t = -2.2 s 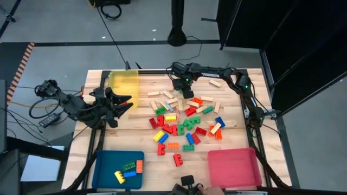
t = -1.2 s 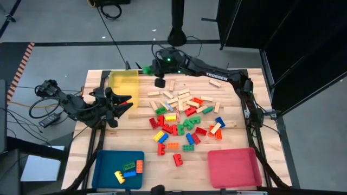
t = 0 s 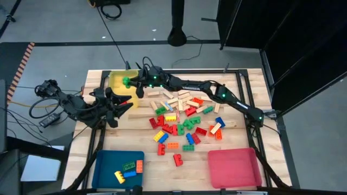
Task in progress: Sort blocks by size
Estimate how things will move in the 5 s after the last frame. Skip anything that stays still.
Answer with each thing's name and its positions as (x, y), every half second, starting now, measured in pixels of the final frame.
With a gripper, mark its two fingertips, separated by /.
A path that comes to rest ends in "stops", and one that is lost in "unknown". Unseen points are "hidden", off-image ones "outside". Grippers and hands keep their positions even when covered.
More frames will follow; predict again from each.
green letter block: (127, 82) (130, 88) (126, 91) (123, 93) stops
robot's right gripper: (128, 82)/(129, 80) (130, 88)/(131, 86) (129, 91)/(131, 85) (160, 68)/(162, 62) (170, 66)/(175, 62) (171, 75)/(175, 73) (169, 81)/(174, 79) (170, 83)/(175, 82) (170, 86)/(174, 83) (182, 92)/(181, 88) (181, 92)/(180, 88)

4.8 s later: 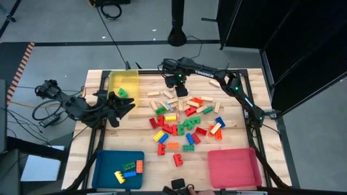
robot's right gripper: (178, 91)/(177, 87) (183, 92)/(182, 88) (184, 95)/(183, 91) (184, 94)/(184, 92) (181, 86)/(180, 84) (184, 79)/(184, 77) (189, 103)/(189, 101) (202, 143)/(203, 140) (228, 170)/(230, 168) (223, 174)/(225, 172) (220, 175)/(228, 170)

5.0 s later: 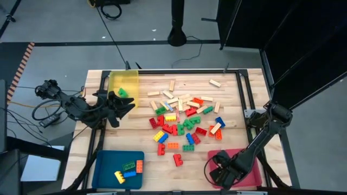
orange toy brick: (211, 131) (211, 131) (211, 131) (212, 131) (212, 131) (212, 132) (213, 131) (213, 130) (213, 130) (213, 132) (214, 141)
robot's left gripper: (134, 99)/(135, 105) (134, 99)/(135, 105) (134, 98)/(135, 104) (134, 98)/(134, 103) (134, 98)/(134, 103) (133, 97)/(134, 102) (132, 96)/(133, 100) (131, 94)/(132, 98) stops
robot's right gripper: (220, 175)/(228, 170) (222, 126)/(231, 124) (218, 125)/(227, 125) (213, 127)/(222, 130) (209, 130)/(217, 133) (211, 132)/(216, 134) (210, 133)/(216, 134) (209, 129)/(217, 131) (209, 123)/(217, 125) (210, 123)/(216, 124) (212, 124)/(213, 124)

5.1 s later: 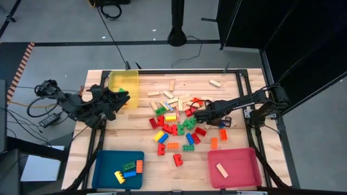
robot's left gripper: (129, 92)/(130, 97) (128, 91)/(129, 96) (127, 90)/(129, 94) (126, 90)/(128, 94) (126, 90)/(128, 94) (126, 90)/(128, 94) (126, 90)/(128, 94) (127, 90)/(129, 94) (128, 91)/(130, 95) (129, 92)/(131, 96) (141, 110)/(142, 119)
robot's right gripper: (211, 124)/(212, 124) (205, 123)/(214, 126) (206, 125)/(214, 128) (209, 126)/(213, 128) (201, 125)/(205, 126) (193, 123)/(197, 122) (210, 149)/(214, 146) (240, 171)/(245, 170) (234, 174)/(238, 172) (232, 170)/(237, 169) (229, 173)/(236, 170)

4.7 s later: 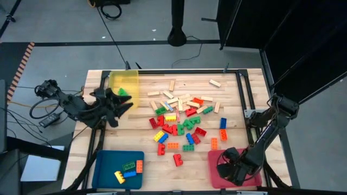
dark red toy brick: (153, 123) (153, 123) (153, 123) (153, 123) (153, 123) (153, 123) (154, 123) (155, 122) (151, 139) (141, 166) (127, 165)
robot's left gripper: (132, 97)/(133, 104) (148, 123)/(148, 132) (154, 125)/(152, 132) (153, 119)/(160, 120) (150, 120)/(156, 119) (151, 124)/(157, 122) (151, 125)/(156, 123) (155, 124)/(159, 123) (160, 135)/(163, 137) (140, 166)/(139, 171) (123, 163)/(123, 168)
robot's right gripper: (228, 172)/(234, 170) (230, 173)/(236, 169) (234, 175)/(240, 170) (234, 173)/(240, 169) (234, 170)/(240, 166) (232, 167)/(238, 163) (232, 167)/(238, 163) (233, 165)/(238, 161) (233, 164)/(238, 160) (233, 162)/(238, 157) (230, 159)/(234, 155)

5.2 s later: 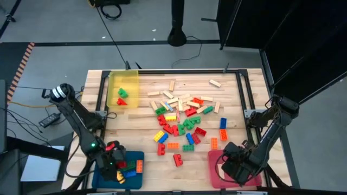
dark red toy brick: (122, 165) (120, 171) (117, 177) stops
red letter block: (201, 131) (201, 131) (201, 131) hidden hidden (201, 131) (201, 131) hidden hidden hidden (155, 85)
yellow toy brick: (120, 177) (122, 180) (124, 184) stops
robot's left gripper: (120, 163)/(120, 168) (121, 166)/(120, 173) (114, 175)/(113, 183) (143, 132)/(147, 138) (147, 130)/(150, 137) (147, 129)/(151, 136) (147, 129)/(150, 135) (147, 127)/(150, 134) (145, 118)/(148, 124) (126, 89)/(128, 95) (121, 83)/(122, 90)
robot's right gripper: (229, 159)/(233, 154) (230, 159)/(233, 155) (223, 152)/(227, 147) (205, 131)/(208, 125) (201, 132)/(202, 125) (198, 135)/(200, 124) (200, 137)/(203, 127) (202, 132)/(204, 128) (193, 130)/(195, 126) (164, 94)/(167, 91) (138, 91)/(140, 88)

